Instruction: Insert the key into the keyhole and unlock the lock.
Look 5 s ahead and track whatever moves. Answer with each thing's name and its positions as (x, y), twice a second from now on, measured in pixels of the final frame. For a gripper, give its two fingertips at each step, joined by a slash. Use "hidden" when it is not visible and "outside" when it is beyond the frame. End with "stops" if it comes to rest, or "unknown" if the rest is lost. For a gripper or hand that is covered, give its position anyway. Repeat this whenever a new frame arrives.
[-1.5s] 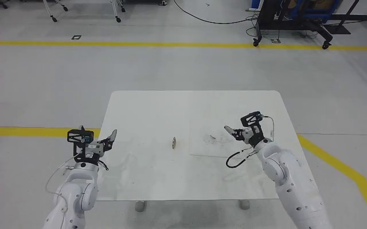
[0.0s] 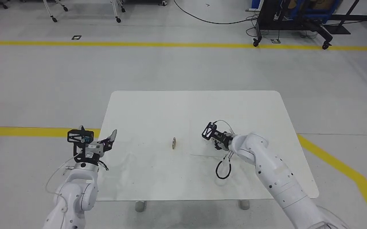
small silver key: hidden hidden hidden hidden hidden hidden (205, 140) (197, 139) (187, 138) (178, 139) (174, 144)
robot's left gripper: (83, 127)/(120, 131) (83, 127)/(120, 131) (83, 127)/(120, 131) (83, 127)/(120, 131) (83, 127)/(120, 131) (83, 127)/(120, 131) (85, 128)/(121, 132) (127, 125)/(151, 138) (158, 120)/(157, 122) (168, 127)/(160, 128) (175, 135)/(174, 139)
robot's right gripper: (212, 140)/(214, 137) (214, 137)/(214, 136) (214, 138)/(214, 138) (211, 140)/(214, 136) (213, 137)/(213, 137) (218, 133)/(218, 132) (213, 138)/(214, 138) (201, 140)/(201, 139) (181, 147)/(181, 147) (180, 141)/(180, 141) (174, 147)/(174, 146)

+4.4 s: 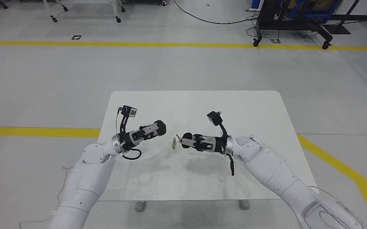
small silver key: (179, 137) (175, 143) (174, 144) (175, 141) (176, 137) (176, 134) (177, 132) (179, 130) (186, 127) (203, 119) (210, 117)
robot's left gripper: (165, 126)/(155, 126) (174, 133)/(172, 138) (177, 136)/(176, 138) (177, 138)/(176, 138) (176, 137)/(176, 137) (172, 125)/(172, 125) (177, 128)/(177, 128) (176, 128)/(176, 128) (175, 126)/(174, 130) (170, 131)/(185, 148) (171, 135)/(182, 144)
robot's right gripper: (180, 141)/(180, 141) (174, 147)/(174, 147) (176, 145)/(176, 145) (178, 144)/(178, 144) (179, 142)/(178, 141) (186, 145)/(179, 138) (179, 135)/(178, 129) (179, 132)/(179, 132) (188, 127)/(188, 127) (211, 117)/(211, 117) (214, 116)/(214, 116)

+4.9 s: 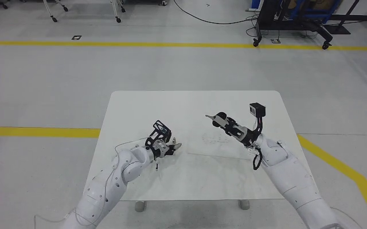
small silver key: (210, 117) (210, 117) (210, 117) (205, 117) (194, 116) (183, 115) (183, 122) (183, 129) (183, 136) stops
brass padlock: (174, 143) (174, 144) (175, 144) (175, 136) (171, 132) (167, 128) (171, 128) (174, 128) (178, 128) stops
robot's left gripper: (171, 136)/(183, 146) (176, 139)/(178, 141) (176, 142)/(177, 142) (171, 122)/(171, 122) (168, 121)/(168, 121) (169, 121)/(169, 121) (173, 118)/(173, 118) (179, 123)/(179, 122) (182, 125)/(182, 125) stops
robot's right gripper: (214, 116)/(214, 116) (214, 116)/(214, 116) (214, 116)/(214, 116) (214, 116)/(214, 116) (194, 120)/(194, 120) (187, 114)/(187, 114) (182, 119)/(182, 119) (180, 119)/(180, 119) (184, 137)/(184, 137) (187, 133)/(187, 133) (184, 135)/(184, 134)

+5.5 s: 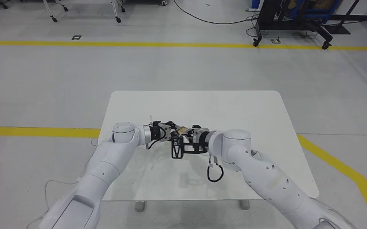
robot's right gripper: (185, 134)/(185, 134) (184, 135)/(184, 135) (185, 136)/(185, 136) (185, 135)/(184, 135) (181, 137)/(181, 137) (191, 129)/(191, 128) (192, 132)/(192, 132) (193, 137)/(193, 137) stops

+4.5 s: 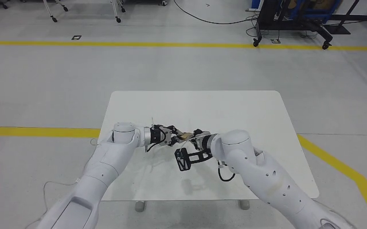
small silver key: (188, 137) (188, 137) (189, 138) (188, 138) (189, 138) (192, 138) (191, 134) (190, 129) stops
brass padlock: (185, 136) (185, 136) (185, 137) (185, 138) (185, 138) (186, 136) (184, 132) (183, 128) stops
robot's left gripper: (187, 134)/(187, 134) (187, 135)/(187, 134) (188, 136)/(188, 135) (189, 136)/(190, 136) (189, 136)/(189, 136) (189, 135)/(189, 135) (187, 130)/(187, 129) (184, 125)/(184, 125) stops
robot's right gripper: (190, 139)/(190, 139) (190, 139)/(190, 139) (191, 139)/(191, 139) (191, 139)/(190, 139) (191, 139)/(190, 135) (200, 150)/(195, 116) (197, 154)/(195, 119) (183, 149)/(184, 137) (188, 137)/(188, 137) (192, 131)/(192, 131) (190, 127)/(190, 127)

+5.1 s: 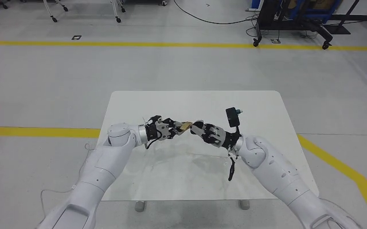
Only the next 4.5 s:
small silver key: (190, 128) (190, 127) (189, 116) (189, 116) (189, 120) (186, 120) (179, 124) (180, 119) stops
brass padlock: (183, 126) (185, 125) (181, 117) (180, 116) (181, 118) (178, 117) (174, 116) (173, 114) stops
robot's left gripper: (186, 124)/(186, 124) (186, 124)/(186, 124) (182, 116)/(182, 116) (181, 114)/(181, 113) (182, 117)/(182, 117) (178, 112)/(178, 112) (176, 111)/(176, 110) (174, 107)/(174, 107) stops
robot's right gripper: (190, 127)/(190, 126) (187, 127)/(187, 127) (192, 122)/(192, 122) (193, 127)/(193, 127) (202, 141)/(204, 117) (200, 145)/(211, 114) (197, 133)/(208, 115) (196, 120)/(202, 122) (192, 114)/(193, 117) (182, 116)/(183, 119)

